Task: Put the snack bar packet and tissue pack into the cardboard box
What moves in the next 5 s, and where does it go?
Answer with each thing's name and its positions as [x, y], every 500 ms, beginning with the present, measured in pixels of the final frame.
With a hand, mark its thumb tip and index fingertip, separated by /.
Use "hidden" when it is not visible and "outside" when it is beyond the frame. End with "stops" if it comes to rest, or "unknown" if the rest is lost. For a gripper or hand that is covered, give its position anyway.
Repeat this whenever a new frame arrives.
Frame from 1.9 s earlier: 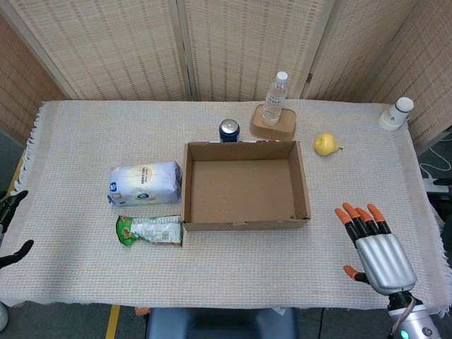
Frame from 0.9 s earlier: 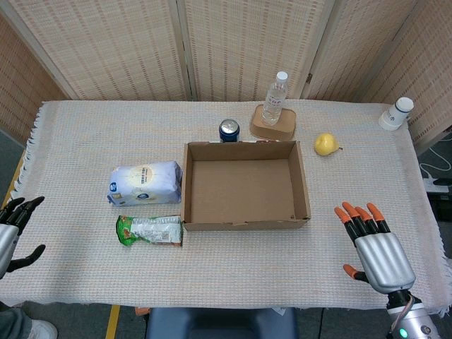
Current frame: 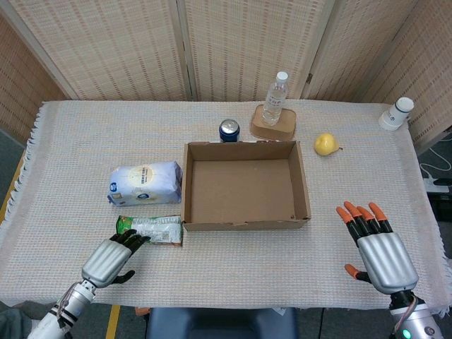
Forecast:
green and white snack bar packet: [149, 230] [149, 230] [149, 230] [150, 229] [147, 232] [147, 235] [185, 205] [224, 186] [230, 197] [221, 206] [220, 208]
left robot hand: [133, 272]/[149, 238] [138, 254]/[154, 222] [140, 245]/[153, 214] [140, 243]/[151, 215] [135, 242]/[141, 223] [131, 246]/[141, 226] [168, 215]/[178, 195] [208, 199]/[218, 177] [223, 198]/[237, 164] [195, 183]/[212, 142] [136, 196]/[152, 156]
right robot hand: [347, 266]/[338, 208] [347, 264]/[340, 206] [349, 262]/[342, 204] [349, 262]/[342, 204] [350, 261]/[344, 203] [350, 261]/[344, 203] [353, 259]/[348, 201] [355, 257]/[351, 199] [356, 257]/[353, 198] [356, 258]/[351, 199] [353, 260]/[347, 202]

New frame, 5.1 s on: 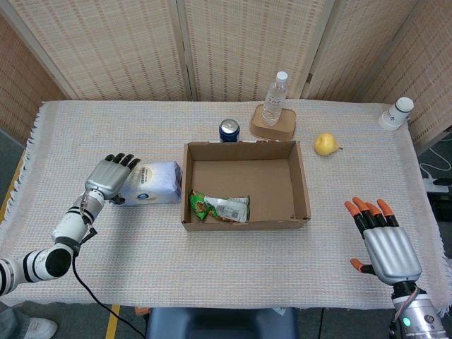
light blue tissue pack: [145, 184] [145, 184] [145, 184] [139, 183] [129, 168] [141, 135] [224, 148] [252, 169] [262, 186] stops
left robot hand: [124, 201]/[139, 160] [127, 205]/[139, 165] [136, 203]/[145, 163] [129, 197]/[134, 164] [117, 182]/[121, 150] [127, 153]/[131, 117] [204, 166]/[213, 127] [232, 186]/[238, 149] [217, 176]/[227, 125] [116, 148]/[124, 96] [56, 215]/[67, 166]

